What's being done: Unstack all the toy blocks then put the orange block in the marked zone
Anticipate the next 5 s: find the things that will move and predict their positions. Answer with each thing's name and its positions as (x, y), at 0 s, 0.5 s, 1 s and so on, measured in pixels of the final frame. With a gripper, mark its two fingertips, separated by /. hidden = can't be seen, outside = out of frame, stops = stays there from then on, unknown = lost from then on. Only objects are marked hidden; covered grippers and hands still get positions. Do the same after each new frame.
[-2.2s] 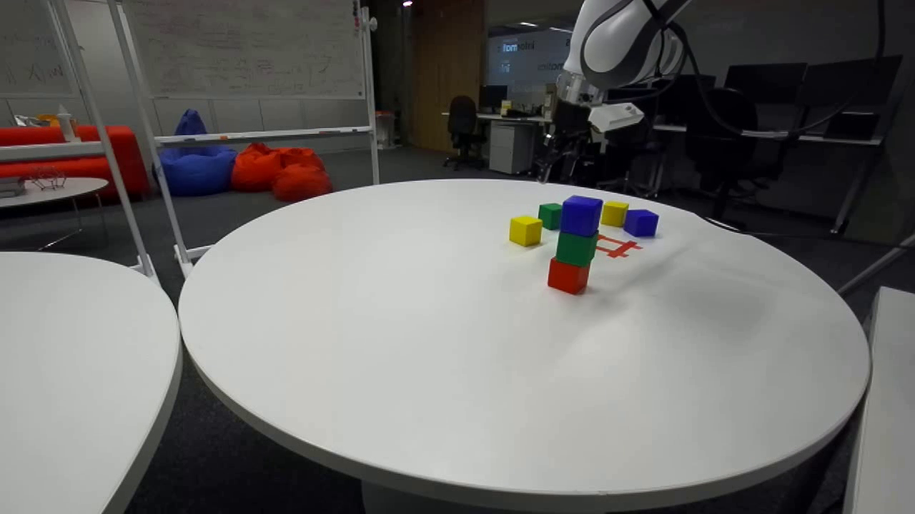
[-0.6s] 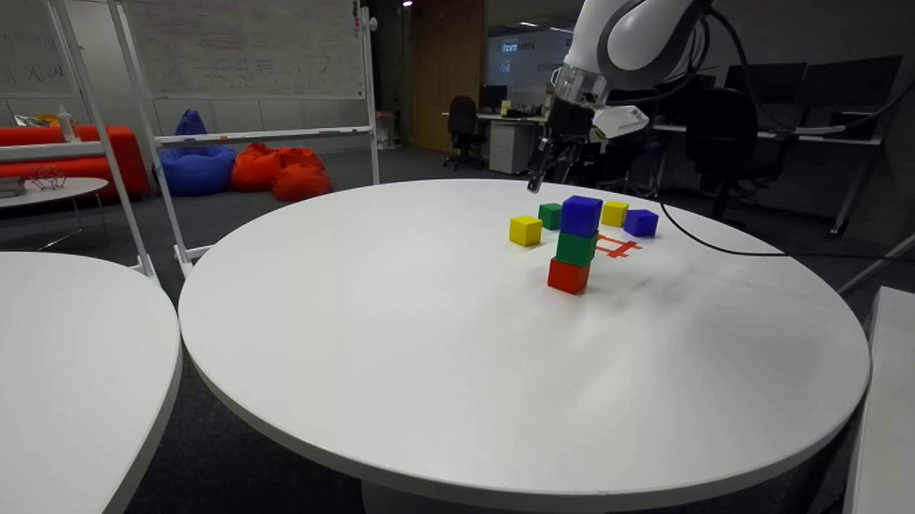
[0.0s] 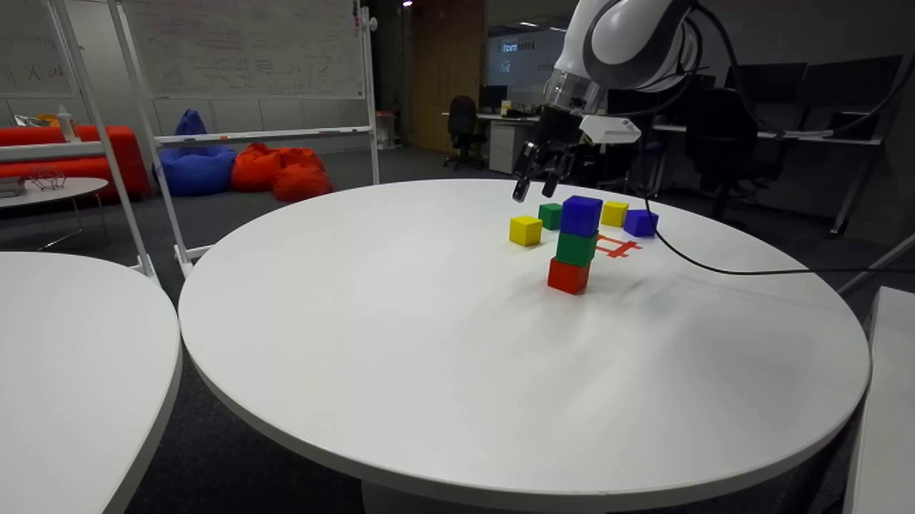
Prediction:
gripper: (545, 196)/(519, 201) (543, 196)/(517, 202) (537, 196)/(513, 205) (536, 199)/(512, 208) (535, 201)/(511, 210) (539, 184)/(515, 193) (550, 177)/(528, 188) (551, 177)/(529, 189) (556, 178)/(533, 190) (567, 190)/(542, 202) (567, 190)/(542, 203)

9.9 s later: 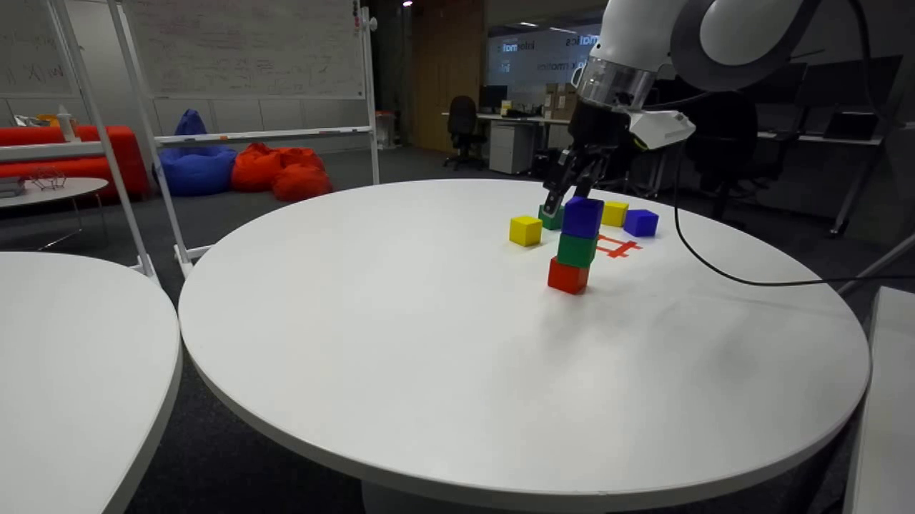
gripper: (575, 203)/(548, 215) (576, 203)/(550, 215) (577, 202)/(551, 214) (577, 203)/(551, 214) (583, 205)/(556, 217) (585, 208)/(557, 220) (584, 207)/(557, 220) (583, 207)/(556, 220) (580, 193)/(553, 206) (589, 170)/(560, 183) (589, 172)/(560, 185)

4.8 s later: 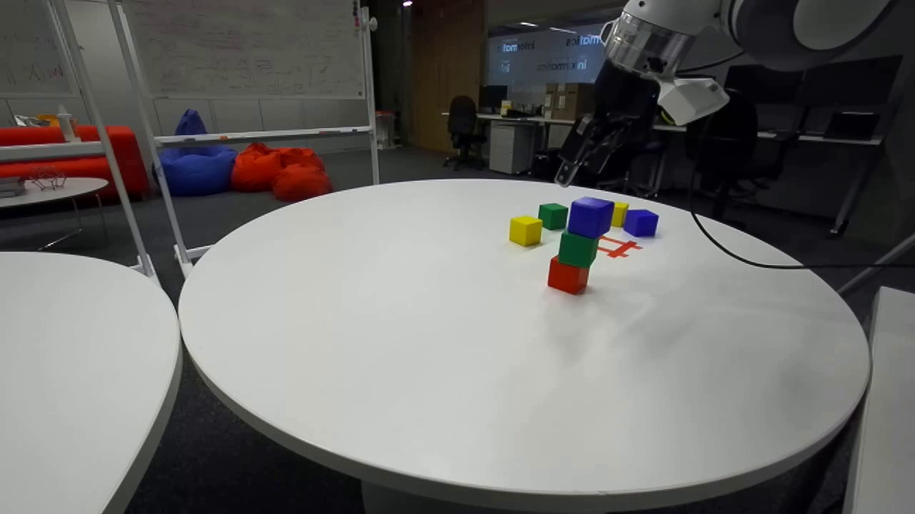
gripper: (589, 171)/(560, 184) (600, 178)/(570, 193) (616, 178)/(584, 194) (615, 181)/(583, 198) (611, 185)/(587, 206) stops

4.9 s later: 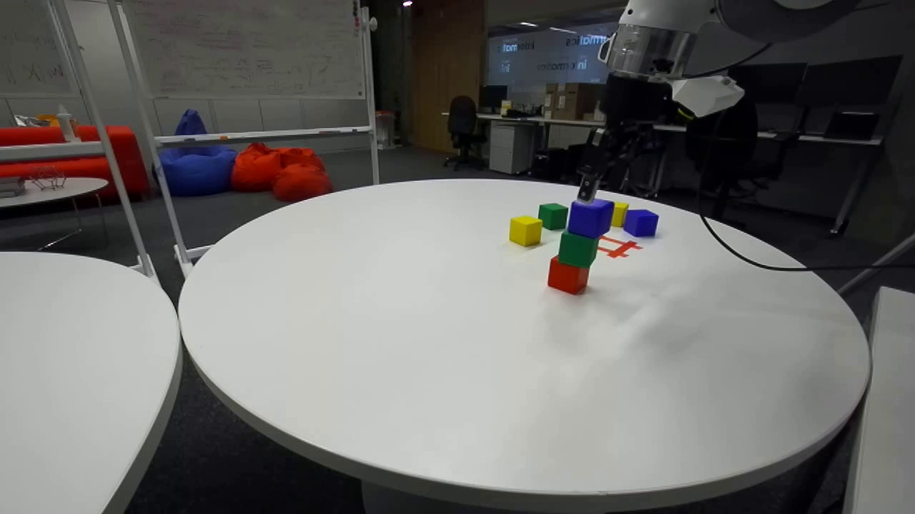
gripper: (610, 188)/(584, 202) (610, 191)/(584, 205) (610, 200)/(584, 215) (610, 206)/(583, 221) (609, 205)/(582, 220) (609, 206)/(583, 221) (611, 211)/(585, 227) (611, 211)/(584, 227) (610, 213)/(584, 229) (603, 211)/(576, 226) (603, 211)/(576, 226)

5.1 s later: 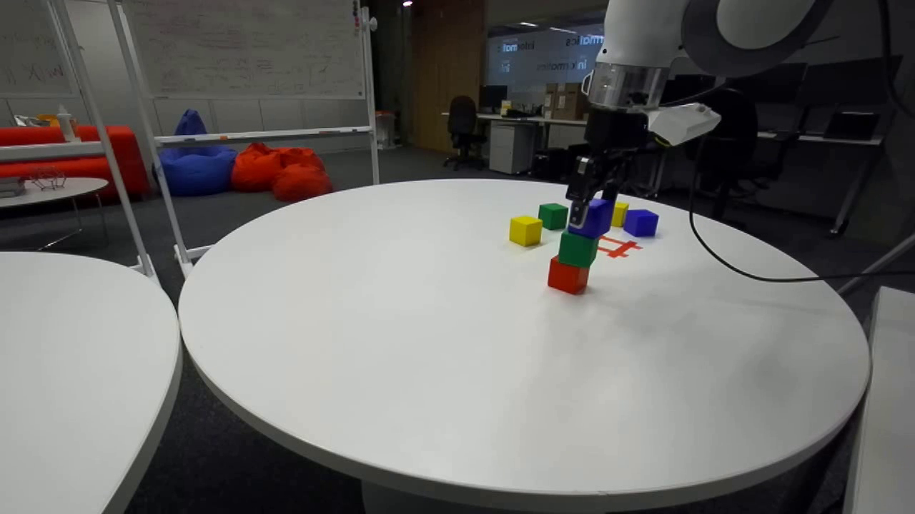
blue block: (590, 217) (590, 217) (590, 217) (589, 217) (588, 217) (588, 215) (588, 211) (588, 209) (585, 214) (579, 229) (570, 241)
gripper: (603, 211)/(576, 226) (602, 211)/(575, 226) (602, 211)/(575, 226) (596, 218)/(579, 228) (595, 219)/(579, 228) (594, 218)/(578, 227) (593, 210)/(578, 219) (593, 207)/(578, 216) (593, 214)/(578, 224) (587, 228)/(573, 239) (575, 240)/(562, 253)

